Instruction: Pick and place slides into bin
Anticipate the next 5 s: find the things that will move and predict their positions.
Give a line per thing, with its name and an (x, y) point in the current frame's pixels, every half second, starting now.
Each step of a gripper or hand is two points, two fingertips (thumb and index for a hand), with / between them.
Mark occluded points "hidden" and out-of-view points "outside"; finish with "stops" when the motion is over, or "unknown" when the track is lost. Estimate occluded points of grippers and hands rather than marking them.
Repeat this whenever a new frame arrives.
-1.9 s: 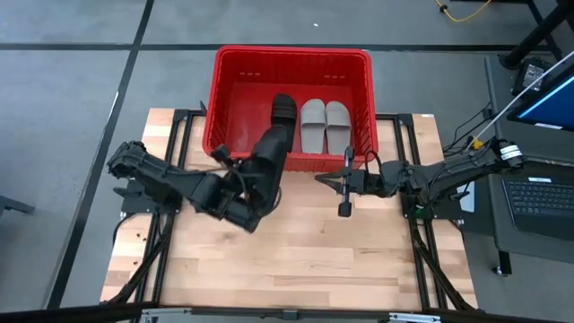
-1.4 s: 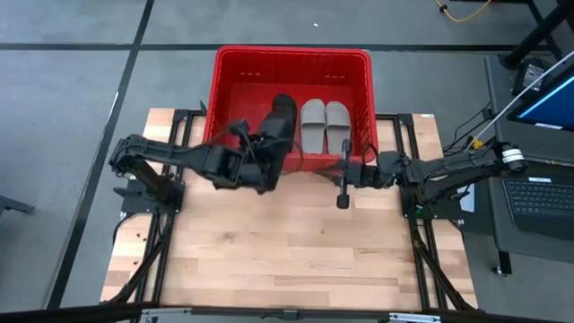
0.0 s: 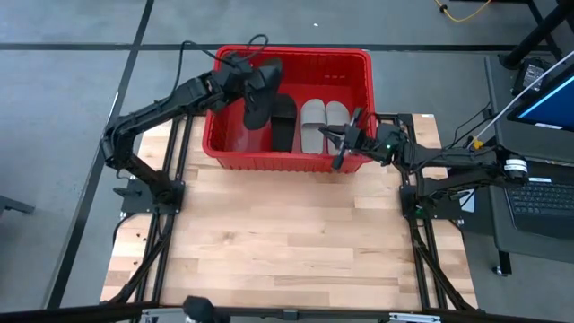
black slide sandal: (262, 94) (259, 100) (255, 105) (252, 110) (254, 114) (255, 116) (256, 118) (255, 120) stops
human hand: outside outside outside (200, 314)/(205, 297) (204, 313)/(211, 294) (205, 313)/(212, 295) (206, 315)/(211, 297) (209, 317)/(215, 302) (212, 319)/(218, 306) (213, 319)/(220, 306) (210, 320)/(213, 307)
robot's left gripper: (257, 76)/(257, 76) (250, 82)/(250, 82) (245, 90)/(245, 90) (248, 95)/(248, 95) (251, 100)/(251, 100) (253, 102)/(253, 103) (253, 106)/(253, 106) (255, 109)/(255, 109) (254, 113)/(254, 114) (258, 115)/(259, 118) (257, 114)/(259, 120)

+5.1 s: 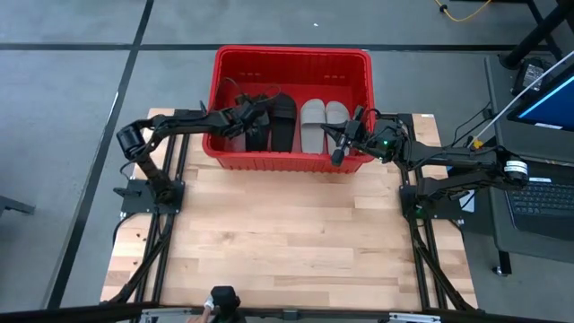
robot's left gripper: (257, 113)/(258, 119) (253, 98)/(256, 105) (248, 95)/(250, 99) (252, 120)/(252, 120) (258, 158)/(258, 158) (229, 161)/(229, 161) (223, 172)/(223, 172) (226, 170)/(226, 170) stops
robot's right gripper: (321, 126)/(322, 125) (321, 126)/(322, 125) (323, 126)/(324, 125) (332, 145)/(332, 145) (330, 180)/(330, 180) (331, 180)/(331, 179) (332, 185)/(331, 184) (332, 187)/(332, 186) (332, 186)/(332, 185) (350, 185)/(350, 184) (362, 187)/(362, 186)

